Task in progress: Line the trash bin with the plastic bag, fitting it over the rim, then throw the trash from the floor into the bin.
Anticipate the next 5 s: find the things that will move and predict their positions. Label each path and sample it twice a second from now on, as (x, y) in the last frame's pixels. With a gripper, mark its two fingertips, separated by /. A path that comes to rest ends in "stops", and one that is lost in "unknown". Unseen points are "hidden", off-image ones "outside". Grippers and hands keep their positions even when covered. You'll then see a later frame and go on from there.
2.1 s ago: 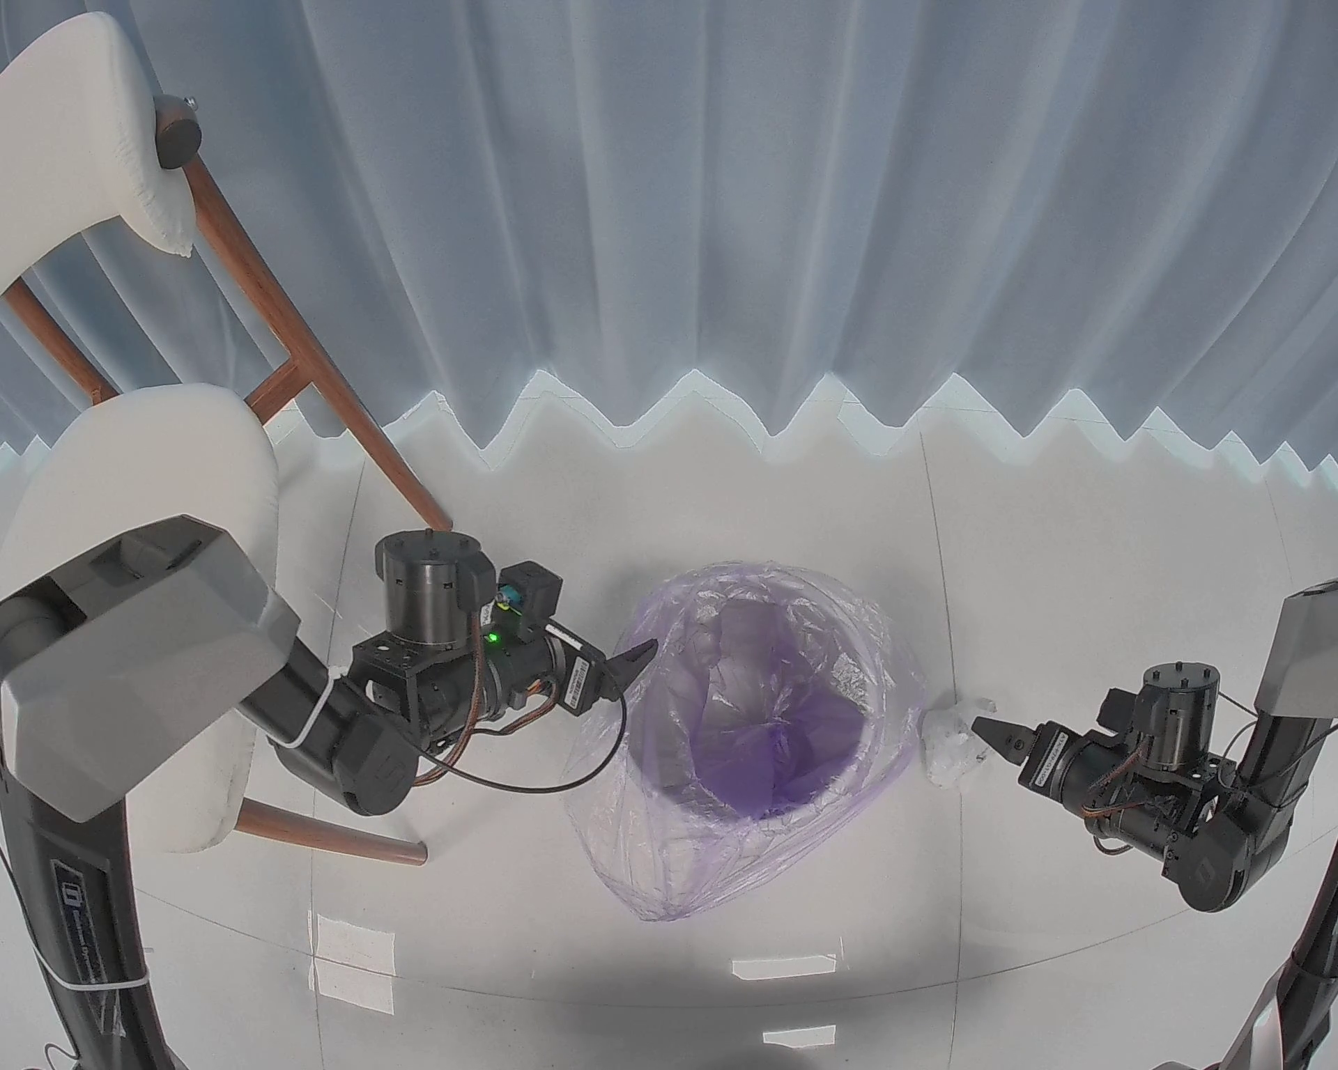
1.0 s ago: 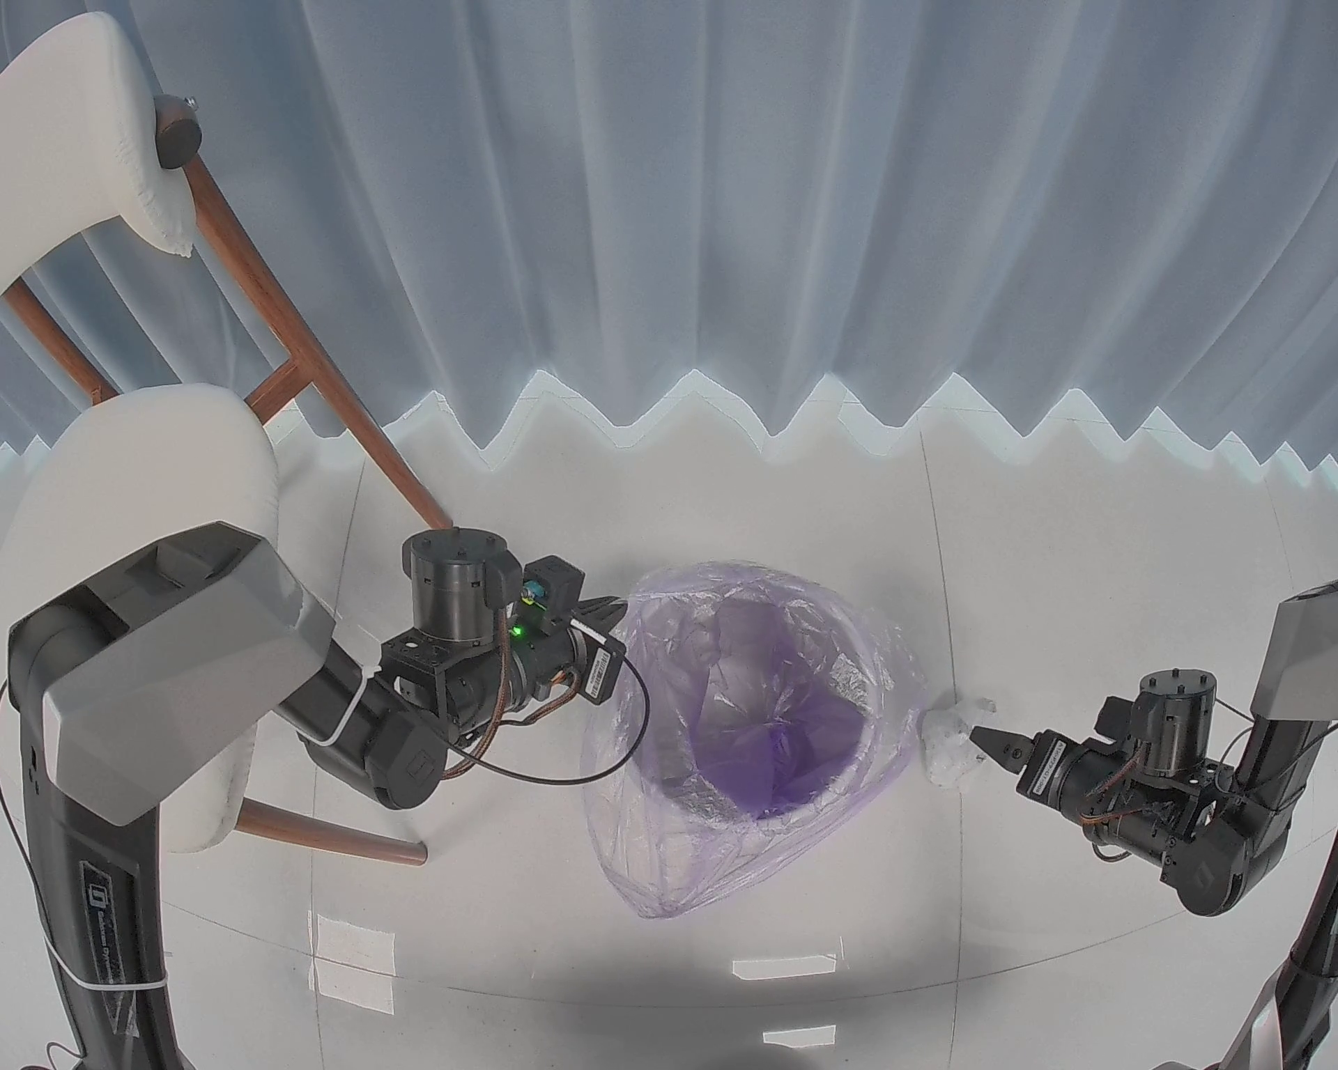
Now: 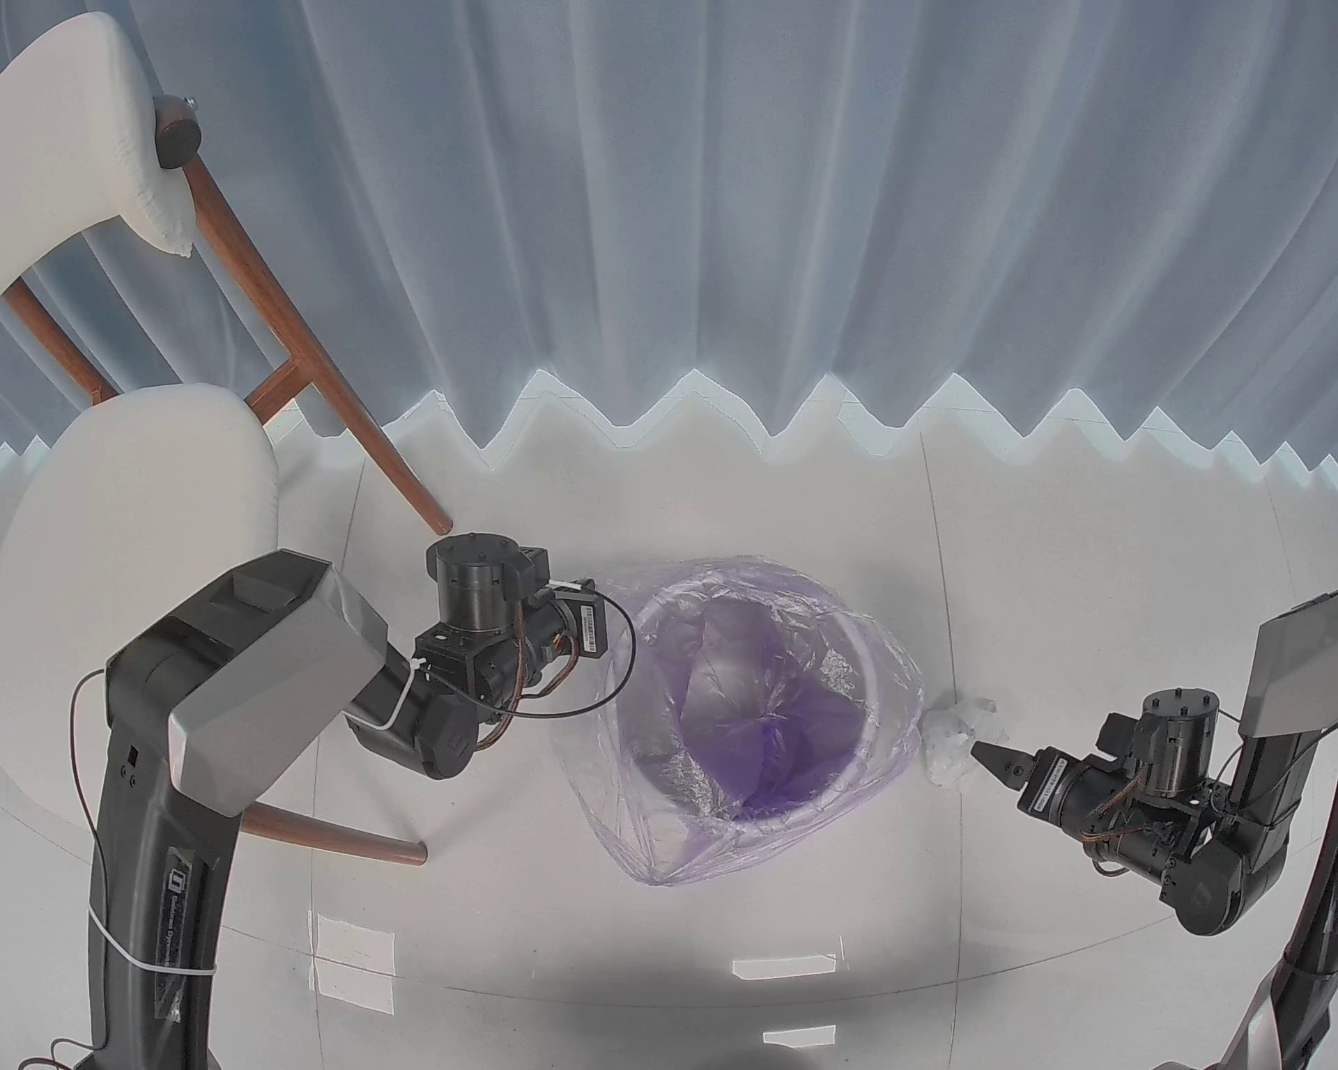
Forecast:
purple plastic bag: (742, 715) (744, 713) (746, 715) (746, 715) (751, 713) (757, 715) (721, 747) (703, 763) (702, 776) (705, 792) (708, 812)
round white trash bin: (746, 706) (746, 706) (746, 706) (746, 706) (749, 705) (758, 708) (730, 748) (712, 763) (712, 774) (718, 787) (723, 807)
robot's left gripper: (583, 582)/(589, 583) (524, 571)/(616, 577) (538, 652)/(633, 637) (593, 737)/(688, 692) (617, 771)/(712, 729) (651, 748)/(662, 744) (614, 726)/(626, 728) (591, 715)/(602, 719) (613, 731)/(624, 736) (615, 744)/(626, 749) (619, 750)/(630, 756)
robot's right gripper: (978, 754)/(1042, 781) (977, 757)/(1041, 783) (974, 761)/(1038, 786) (976, 763)/(1040, 788) (972, 780)/(1036, 804) (974, 777)/(1037, 801) (974, 748)/(1029, 767) (924, 809)/(974, 761) (824, 767)/(881, 705) (838, 725)/(847, 716) (866, 691)/(870, 689)

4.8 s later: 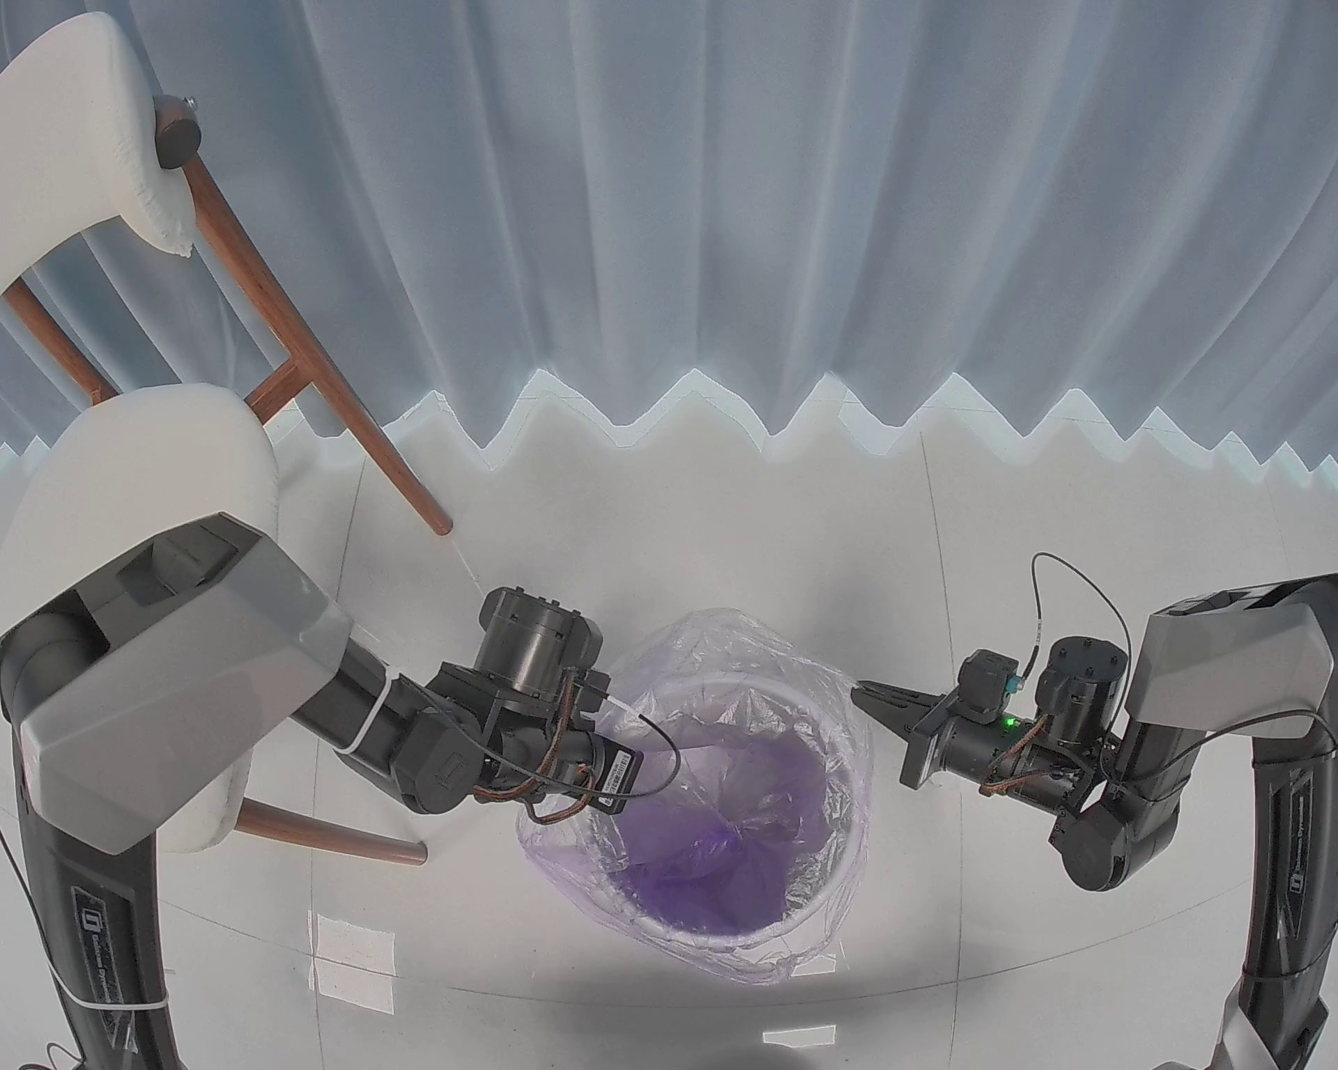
purple plastic bag: (700, 805) (720, 823) (734, 828) (734, 794) (740, 727) stops
round white trash bin: (715, 798) (734, 821) (748, 826) (748, 790) (755, 723) stops
crumpled white paper: hidden (962, 742) (962, 742) (962, 742) (962, 742) (962, 742) (962, 742) (962, 742) (962, 742) (963, 742) (988, 733)
robot's left gripper: (612, 752)/(623, 757) (627, 772)/(638, 778) (628, 758)/(640, 764) (626, 739)/(638, 743) (636, 702)/(647, 703) (604, 693)/(691, 695) (573, 601)/(687, 598) (454, 527)/(577, 514) (286, 469)/(390, 435) (259, 461)/(360, 425) (217, 467)/(313, 430)
robot's right gripper: (857, 697)/(861, 694) (887, 691)/(890, 689) (902, 702)/(906, 700) (977, 662)/(1027, 679) (1062, 643)/(1103, 683) (1073, 642)/(1114, 682) (1061, 647)/(1107, 680) (1020, 679)/(1079, 700) (969, 703)/(1030, 709) (954, 716)/(1013, 713) (989, 727)/(995, 727)

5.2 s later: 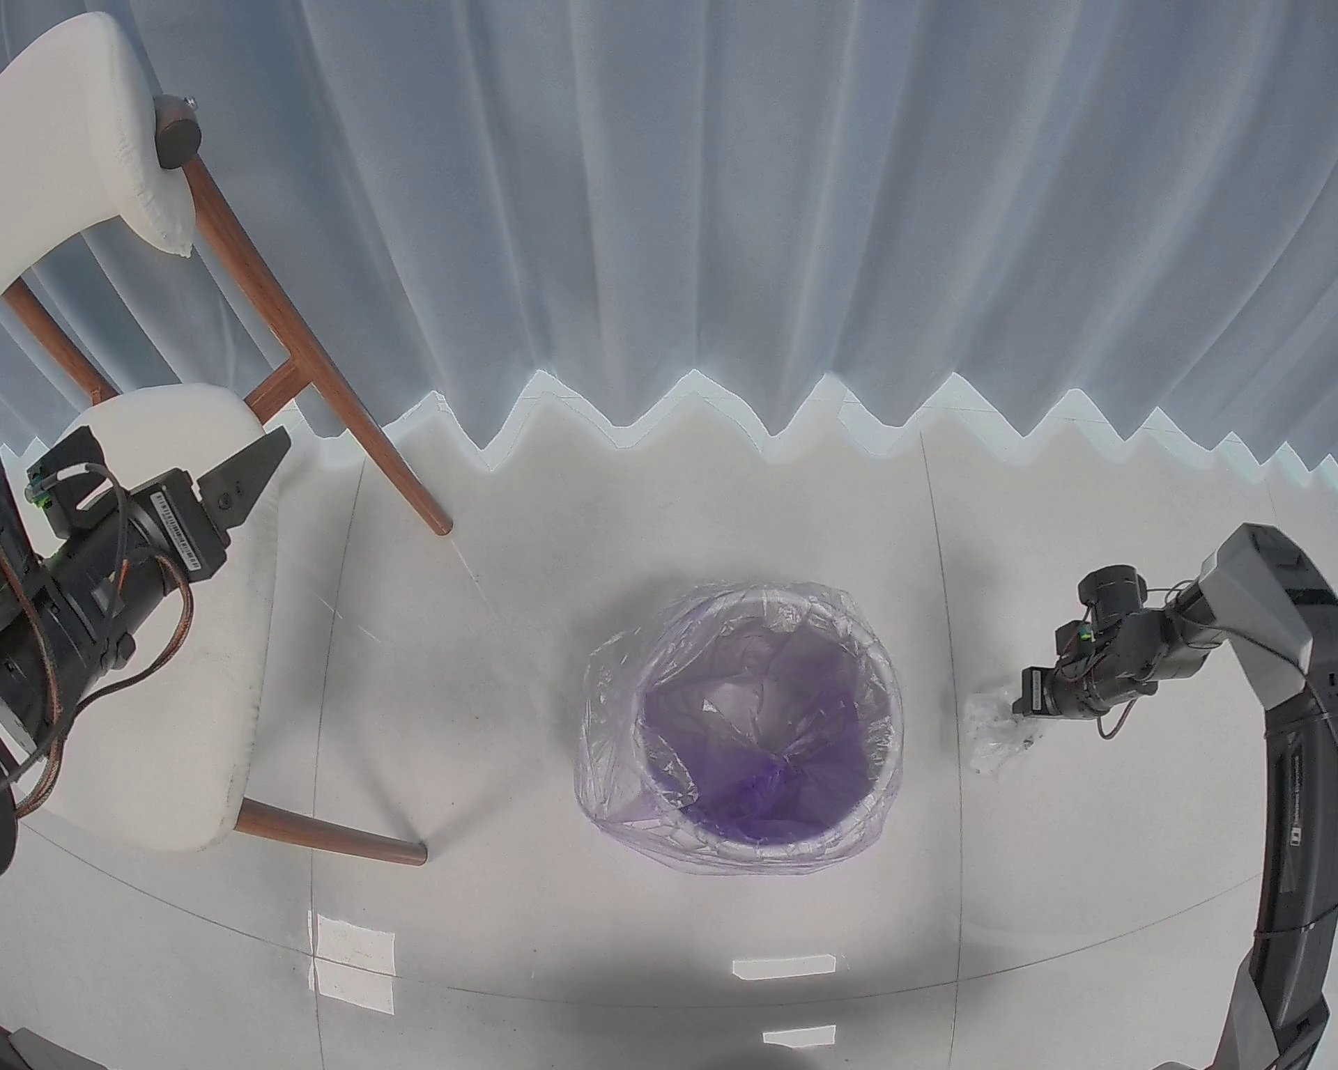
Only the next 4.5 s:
crumpled white paper: (1003, 727) (1029, 679) (922, 769) (809, 750) (769, 746) (733, 736) (730, 728) stops
robot's left gripper: (187, 476)/(279, 437) (101, 518)/(184, 480) (21, 526)/(101, 491) outside/(69, 498) outside/(60, 501) outside/(72, 522) (6, 603)/(82, 603) (45, 765)/(130, 802) (21, 880)/(105, 897) (67, 901)/(163, 953)
robot's right gripper: (1017, 712)/(1023, 712) (1046, 661)/(1053, 660) (949, 744)/(956, 737) (822, 728)/(830, 722) (797, 719)/(805, 714) (782, 680)/(866, 636) (1079, 537)/(1149, 517) (1257, 715)/(1314, 678) (1261, 885)/(1328, 840) (1264, 891)/(1332, 849)

